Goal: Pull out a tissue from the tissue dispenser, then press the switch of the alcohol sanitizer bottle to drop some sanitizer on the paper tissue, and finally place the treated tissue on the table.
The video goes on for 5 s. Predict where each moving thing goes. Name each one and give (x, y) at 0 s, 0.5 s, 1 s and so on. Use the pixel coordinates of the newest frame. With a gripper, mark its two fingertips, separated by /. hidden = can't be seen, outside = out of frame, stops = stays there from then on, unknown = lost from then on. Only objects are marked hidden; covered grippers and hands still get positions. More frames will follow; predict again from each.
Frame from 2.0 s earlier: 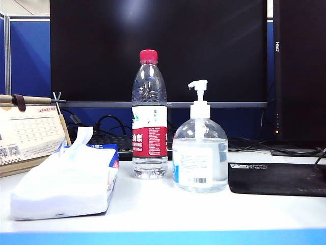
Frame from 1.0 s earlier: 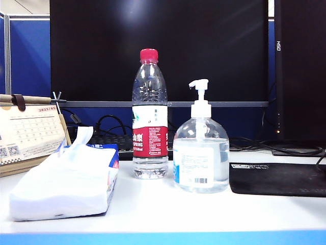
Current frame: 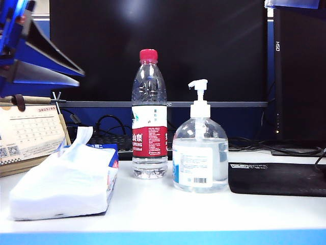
white paper tissue: (77, 148) (77, 148) (78, 148) (78, 150) (78, 149) (77, 149) (78, 149) (79, 148) (109, 103) (150, 53) (159, 69)
soft tissue pack: (66, 183) (66, 183) (66, 183) (66, 183) (66, 183) (66, 183) (67, 183) (72, 182) (78, 182) stops
robot's left gripper: (75, 83)/(81, 73) (73, 116)/(81, 108) (93, 136)/(103, 125) (80, 145)/(110, 117) (67, 131)/(105, 105) (66, 138)/(105, 114) (72, 155)/(103, 136) (88, 145)/(88, 145) outside outside outside
robot's right gripper: outside/(269, 1) outside/(269, 1) outside/(269, 1) outside/(269, 3) outside/(269, 6) outside/(269, 6) (263, 2)/(269, 12) (263, 2)/(269, 12) (265, 26)/(272, 35) (251, 23)/(257, 33) (228, 23)/(233, 34)

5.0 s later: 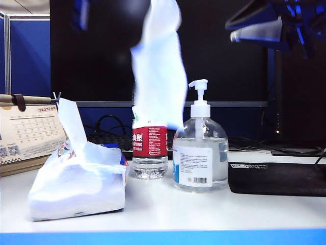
white paper tissue: (159, 69) (177, 96) (161, 103) (167, 104) (173, 79) (167, 85) (169, 83) (169, 88) (166, 89) (164, 92) (161, 92)
clear sanitizer pump bottle: (200, 147) (200, 147) (200, 147) (200, 147) (200, 147) (200, 147) (199, 147) (199, 147) (198, 147) (196, 147) (191, 149)
robot's left gripper: outside (164, 32)/(164, 31) (153, 54)/(154, 53) (164, 52)/(164, 51) (167, 19)/(167, 18) (169, 40)/(169, 39) (170, 37)/(170, 36) (167, 44)/(167, 43) (165, 46)/(165, 45) (164, 46)/(164, 45) (163, 44)/(163, 43)
robot's right gripper: (228, 23)/(233, 33) (223, 8)/(228, 19) (213, 41)/(218, 51) (192, 38)/(198, 49) (193, 43)/(199, 54) (195, 46)/(201, 56) (194, 68)/(200, 77) (209, 80)/(211, 82) (194, 81)/(195, 81) (186, 78)/(186, 79) (180, 68)/(180, 68)

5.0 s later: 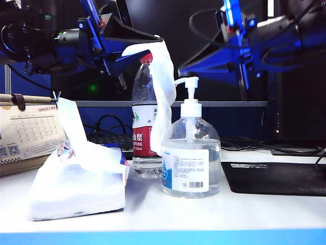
white paper tissue: (161, 92) (163, 82) (168, 68) (173, 61) (168, 80) (164, 96) (166, 104) (167, 116) (169, 112) (164, 113) (164, 113)
robot's left gripper: (163, 44)/(163, 43) (166, 33)/(166, 32) (167, 22)/(167, 21) (166, 9)/(166, 8) (167, 32)/(167, 31) (176, 49)/(176, 48) (163, 68)/(163, 67) (168, 94)/(168, 93) (179, 88)/(179, 88) (161, 91)/(161, 91) (164, 91)/(164, 90)
robot's right gripper: (180, 67)/(180, 68) (184, 65)/(184, 66) (185, 72)/(186, 72) (186, 72)/(186, 73) (186, 72)/(186, 73) (186, 72)/(186, 72) (186, 71)/(186, 72) (186, 72)/(187, 73) (186, 75)/(186, 76) (181, 66)/(181, 67) (184, 69)/(184, 69)

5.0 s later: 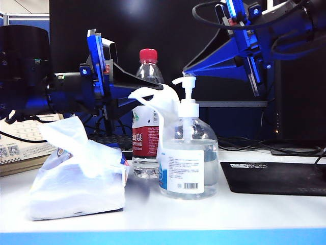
white paper tissue: (164, 113) (165, 112) (166, 112) (166, 112) (166, 112) (166, 112) (166, 112) (166, 106) (165, 109) (162, 117) (163, 112)
robot's left gripper: (164, 91)/(164, 90) (174, 88)/(174, 87) (173, 87)/(173, 87) (173, 87)/(173, 87) (173, 87)/(173, 87) (173, 87)/(173, 87) (173, 87)/(173, 87) (177, 79)/(177, 78) (174, 92)/(174, 92) (173, 99)/(173, 98) (175, 92)/(175, 91)
robot's right gripper: (184, 69)/(184, 69) (185, 71)/(185, 71) (185, 72)/(185, 72) (184, 82)/(184, 82) (186, 82)/(186, 82) (198, 78)/(198, 79) (211, 83)/(211, 83) (204, 71)/(205, 71) (195, 60)/(195, 61) (191, 65)/(192, 65) (188, 73)/(189, 74)

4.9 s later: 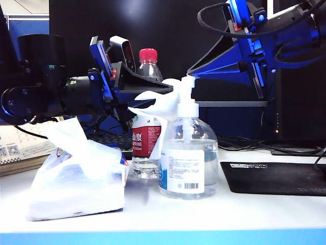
white paper tissue: (163, 112) (159, 111) (159, 111) (159, 111) (159, 111) (159, 111) (158, 112) (158, 114) (158, 115) (158, 116) (153, 117)
clear sanitizer pump bottle: (188, 149) (183, 149) (183, 149) (183, 149) (183, 149) (183, 149) (183, 149) (183, 150) (184, 149) (183, 149) (180, 150)
robot's right gripper: (188, 73)/(189, 74) (185, 79)/(185, 79) (185, 60)/(186, 61) (185, 62)/(186, 62) (177, 70)/(177, 71) (175, 71)/(176, 72) (173, 82)/(174, 83) (171, 75)/(171, 75) (171, 69)/(171, 69) (177, 83)/(177, 83) (174, 94)/(174, 95)

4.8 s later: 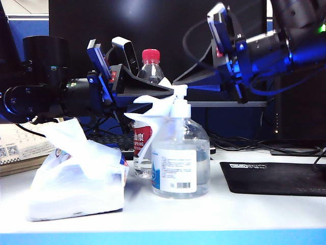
white paper tissue: (154, 115) (152, 119) (147, 124) (130, 107) (79, 49) (29, 64) hidden (10, 181) (8, 187) stops
robot's left gripper: (175, 95)/(175, 95) (174, 95)/(173, 95) (145, 90)/(144, 90) (141, 73)/(140, 72) outside (10, 27)/(10, 27) outside outside outside outside outside
robot's right gripper: (175, 96)/(175, 97) (174, 86)/(174, 86) (195, 55)/(195, 55) outside outside outside outside outside outside outside outside

